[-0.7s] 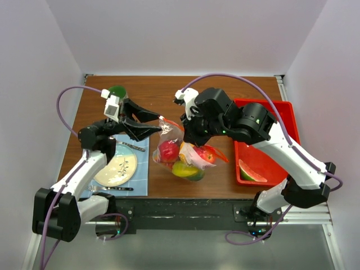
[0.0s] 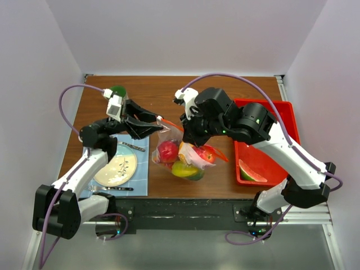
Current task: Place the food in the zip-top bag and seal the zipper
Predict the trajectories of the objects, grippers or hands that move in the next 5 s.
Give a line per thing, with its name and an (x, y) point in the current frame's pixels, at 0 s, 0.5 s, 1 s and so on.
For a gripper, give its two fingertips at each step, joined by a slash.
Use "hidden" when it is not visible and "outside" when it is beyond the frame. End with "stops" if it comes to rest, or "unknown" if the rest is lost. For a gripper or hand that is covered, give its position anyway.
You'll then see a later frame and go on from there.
clear zip-top bag of fruit with orange zipper: (184, 153) (181, 153) (178, 155) (180, 160) (180, 161) (180, 162) (180, 162) (180, 161) (179, 159) (173, 147) (172, 142)
robot's left gripper: (163, 118)/(163, 126) (164, 122)/(164, 122) (168, 132)/(168, 132) (166, 135)/(166, 135) (166, 137)/(166, 137) (166, 140)/(166, 140) (166, 140)/(166, 140) (166, 139)/(166, 139) (163, 137)/(163, 137) (153, 124)/(153, 124) (149, 116)/(149, 116)
robot's right gripper: (184, 139)/(184, 139) (183, 139)/(183, 139) (184, 149)/(184, 149) (180, 149)/(183, 145) (167, 141)/(174, 133) (160, 139)/(165, 133) (161, 137)/(163, 133) (162, 135)/(163, 134) (167, 135)/(167, 134) (182, 134)/(183, 133) (196, 138)/(197, 137)

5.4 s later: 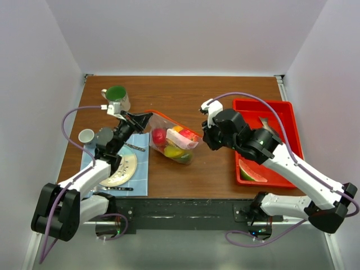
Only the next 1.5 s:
clear zip-top bag of fruit with orange zipper: (173, 139) (171, 133) (168, 126) (167, 123)
robot's left gripper: (150, 112)/(150, 112) (150, 106)/(150, 106) (154, 95)/(170, 93) (131, 116)/(150, 114)
robot's right gripper: (205, 138)/(206, 137) (213, 137)/(215, 136) (197, 126)/(216, 121) (199, 127)/(219, 125)

